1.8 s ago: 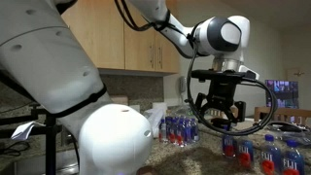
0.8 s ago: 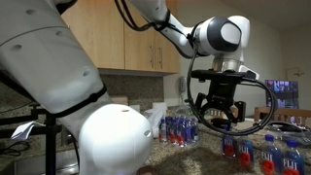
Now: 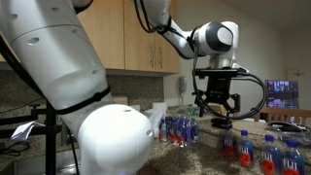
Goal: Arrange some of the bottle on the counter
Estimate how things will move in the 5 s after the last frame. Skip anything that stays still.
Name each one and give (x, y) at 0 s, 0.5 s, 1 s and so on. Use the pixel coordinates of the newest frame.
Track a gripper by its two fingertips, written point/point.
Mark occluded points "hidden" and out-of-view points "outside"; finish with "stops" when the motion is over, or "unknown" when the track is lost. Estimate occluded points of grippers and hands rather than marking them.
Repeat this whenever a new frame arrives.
gripper: (226, 124)/(202, 118) (214, 109)/(194, 108) (191, 109)/(176, 109) (185, 111)/(175, 109) (185, 118)/(177, 116) (185, 123)/(180, 122) (186, 125)/(184, 125) (186, 125)/(184, 125) (187, 125)/(182, 124) (186, 125)/(180, 124) (183, 125)/(180, 125)

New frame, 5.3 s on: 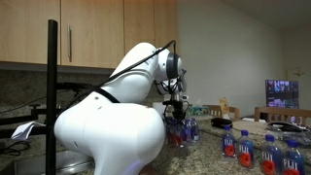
Fiji water bottle: (178, 134) (179, 134) (194, 128) (238, 131) (281, 135) (294, 151) (287, 161) (280, 167) (279, 170) stops
gripper: (182, 125)/(179, 125) (182, 125)/(178, 124) (197, 118)/(192, 118) (227, 116)/(220, 116) (286, 120)/(274, 120) (304, 130)/(290, 128) (296, 141)/(285, 138) (288, 147)/(277, 144) (287, 151)/(276, 148) (286, 152)/(275, 149) (287, 154)/(276, 151)

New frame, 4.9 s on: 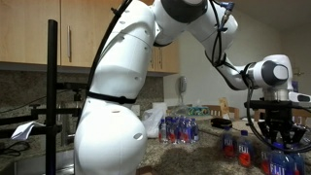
Fiji water bottle: (174, 131) (174, 131) (174, 131) (174, 131) (174, 131) (174, 131) (174, 131) (174, 131) (174, 131) (176, 131) (181, 125)
gripper: (287, 154)/(276, 151) (288, 158)/(277, 155) (292, 156)/(274, 151) (292, 136)/(265, 132) (236, 102)/(220, 102) (191, 110)/(182, 109) (179, 116)/(171, 114) (176, 120)/(168, 118) (177, 122)/(173, 122) (178, 122)/(176, 122) (185, 115)/(182, 115)

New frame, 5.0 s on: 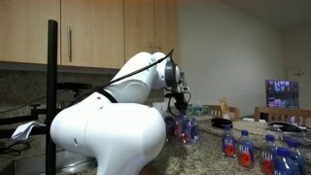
Fiji water bottle: (181, 125) (195, 122) (213, 126) (230, 134) (241, 146) (248, 150) (253, 155) (257, 162) (260, 165) (261, 167) (262, 167)
gripper: (185, 115)/(182, 115) (201, 110)/(197, 110) (217, 115)/(212, 115) (236, 118)/(229, 118) (246, 129)/(238, 128) (254, 131)/(245, 130) (256, 137)/(247, 136) (260, 143)/(251, 142) (265, 146)/(255, 145) (266, 148)/(256, 146) (272, 145)/(255, 142)

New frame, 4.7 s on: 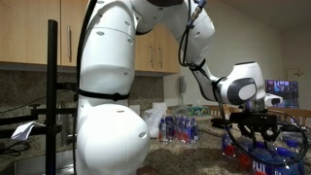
gripper: (266, 148)/(256, 146) (278, 139)/(255, 136) (251, 119)/(231, 118) (199, 111)/(187, 111) (174, 110)/(165, 110) (172, 115)/(164, 115) (172, 119)/(166, 118) (176, 120)/(174, 120) (176, 118)/(176, 118) stops

